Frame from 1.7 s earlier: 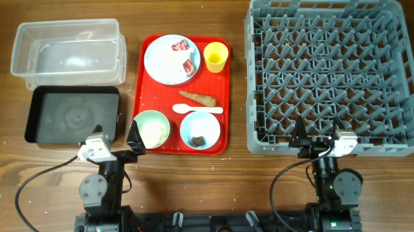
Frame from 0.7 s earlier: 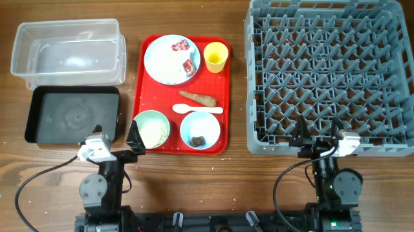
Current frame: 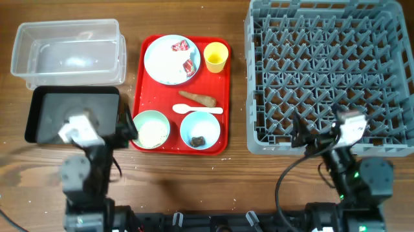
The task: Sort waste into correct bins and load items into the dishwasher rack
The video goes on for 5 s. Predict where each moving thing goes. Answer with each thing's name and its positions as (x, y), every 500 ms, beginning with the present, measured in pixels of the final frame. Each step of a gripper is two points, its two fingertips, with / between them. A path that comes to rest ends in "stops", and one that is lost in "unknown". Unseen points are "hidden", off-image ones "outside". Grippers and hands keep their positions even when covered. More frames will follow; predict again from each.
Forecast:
white napkin: (168, 62) (169, 64) (171, 66) (167, 58) (130, 55) (85, 60) stops
red wrapper: (180, 46) hidden hidden hidden hidden (82, 50) (82, 50) (82, 50) (82, 50) (82, 50) hidden
red wrapper: (188, 67) (188, 67) (188, 67) (177, 60) (142, 56) (105, 56) (105, 56) (105, 56) (105, 56) (105, 56) hidden
green bowl: (150, 129) (150, 129) (150, 129) (150, 129) (150, 129) (150, 129) (150, 129) (137, 121) (116, 107) (95, 94) (91, 79)
white rice: (153, 133) (153, 133) (153, 133) (153, 133) (153, 133) (153, 133) (153, 133) (138, 130) (114, 125) (90, 119) (81, 117)
robot's left gripper: (89, 110)/(125, 105) (140, 41)/(171, 41) (170, 53)/(198, 54) (177, 62)/(177, 62) (83, 18)/(83, 18) (64, 42)/(96, 25) (158, 105)/(175, 102) (166, 118)/(166, 118) (134, 97)/(134, 97) (78, 86)/(78, 86) (73, 76)/(73, 76)
robot's right gripper: (294, 112)/(332, 104) (287, 80)/(320, 77) (283, 85)/(314, 88) stops

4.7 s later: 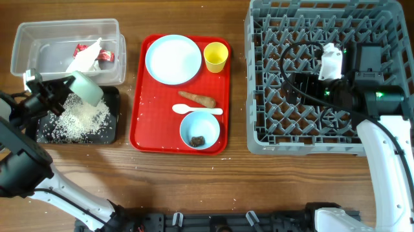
green bowl: (86, 88) (94, 73) (102, 57) (145, 54) (172, 55) stops
light blue bowl: (200, 130) (200, 130) (200, 130) (200, 130) (200, 130) (198, 128) (192, 124) (167, 113) (109, 102) (108, 95) (140, 109)
brown food scrap: (197, 141) (197, 141) (197, 141) (197, 141) (197, 141) (195, 139) (190, 135) (165, 124) hidden (97, 121) (97, 121)
robot's left gripper: (75, 78)/(75, 78) (73, 76)/(73, 76) (66, 70)/(66, 70) (186, 54)/(186, 54) (166, 62)/(186, 66) (211, 123)/(220, 125) (216, 129)/(221, 131) (190, 113)/(190, 113) (100, 93)/(100, 93) (82, 84)/(82, 84) (165, 112)/(165, 112)
robot's right gripper: (283, 86)/(314, 88) (283, 86)/(314, 89) (283, 86)/(314, 89) (282, 91)/(313, 96) (282, 92)/(313, 96) (282, 91)/(314, 95) (282, 93)/(313, 97) (282, 93)/(313, 97) (283, 90)/(314, 95) stops

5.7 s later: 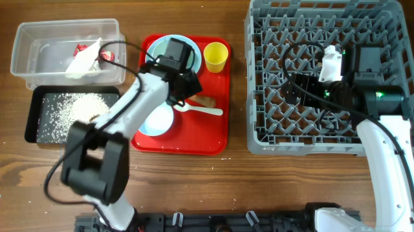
light blue bowl: (154, 117) (154, 117) (154, 117) (154, 117) (154, 117) (156, 117) (161, 117) (229, 71) (316, 9) (305, 10) (299, 9)
carrot: (199, 99) (172, 90) (146, 80) (114, 98) (82, 116) (76, 119) stops
white plastic spoon: (197, 109) (195, 114) (193, 119) stops
robot's left gripper: (181, 95)/(198, 87) (199, 96)/(201, 95) (144, 62)/(147, 60) (71, 115)/(74, 109) (81, 87)/(89, 77) (71, 93)/(86, 76) (70, 94)/(87, 76) (67, 97)/(90, 73) stops
robot's right gripper: (283, 88)/(314, 92) (283, 89)/(314, 93) (284, 89)/(316, 94) (284, 88)/(316, 93) (266, 78)/(293, 80) (163, 112)/(178, 110) (175, 118)/(177, 118) (264, 58)/(264, 58) (326, 5)/(326, 5) (314, 11)/(314, 11) (314, 13)/(315, 13)

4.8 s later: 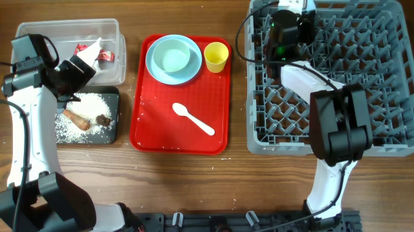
green bowl: (171, 55) (171, 55) (171, 55) (171, 55) (171, 55) (171, 55) (171, 55) (177, 68) (179, 84) (186, 75) hidden
light blue bowl: (303, 8) (293, 12) (283, 26) (278, 35) stops
light blue plate: (173, 60) (173, 60) (173, 60) (173, 60) (173, 60) (173, 60) (173, 60) (178, 66) (180, 81) (179, 89) (179, 89)
robot's right gripper: (314, 12)/(315, 12) (304, 21)/(310, 21) (279, 33)/(292, 28) (261, 40)/(280, 36) (176, 60)/(189, 59) (171, 42)/(185, 42) (174, 63)/(185, 62) (184, 68)/(191, 67) (193, 91)/(196, 91) (199, 74)/(200, 74) (330, 72)/(330, 72)

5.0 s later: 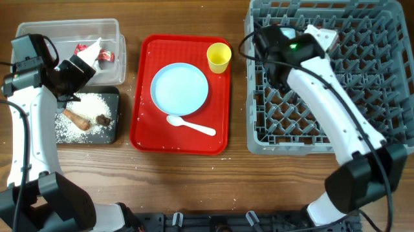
green bowl: hidden (317, 45) (312, 54) (302, 67) (290, 77) (283, 82) stops
white plastic spoon: (190, 126) (190, 126) (190, 126) (190, 126) (190, 126) (190, 126) (190, 126) (189, 132) stops
light blue plate: (179, 89) (179, 89) (179, 89) (179, 89) (179, 89) (179, 89) (179, 89) (175, 97) (228, 54) (314, 38) (320, 42)
robot's right gripper: (330, 72)/(330, 72) (331, 44)/(331, 44) (322, 54)/(322, 54) (305, 65)/(309, 61) (259, 80)/(284, 62) (194, 61)/(218, 58) (196, 96)/(205, 96) (202, 100)/(202, 100) (242, 30)/(242, 30) (374, 13)/(374, 13) (340, 22)/(350, 16)

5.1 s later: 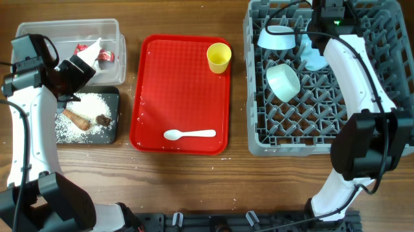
yellow cup: (219, 57) (219, 57) (219, 57) (219, 57) (217, 58) (209, 59) (201, 42) (201, 38) (199, 39) stops
robot's left gripper: (67, 97)/(90, 73) (67, 97)/(90, 73) (84, 67)/(105, 48) (186, 39)/(213, 43) (201, 53)/(209, 55) (195, 53)/(195, 53) (195, 48)/(195, 48) (193, 44)/(193, 44) stops
robot's right gripper: (332, 25)/(355, 12) (285, 33)/(321, 31) (275, 57)/(307, 59) (275, 62)/(307, 64) (275, 64)/(306, 66) (236, 49)/(259, 43) (218, 49)/(235, 33) (213, 51)/(217, 34) (212, 52)/(214, 37) (207, 53)/(210, 38) (202, 54)/(206, 38)

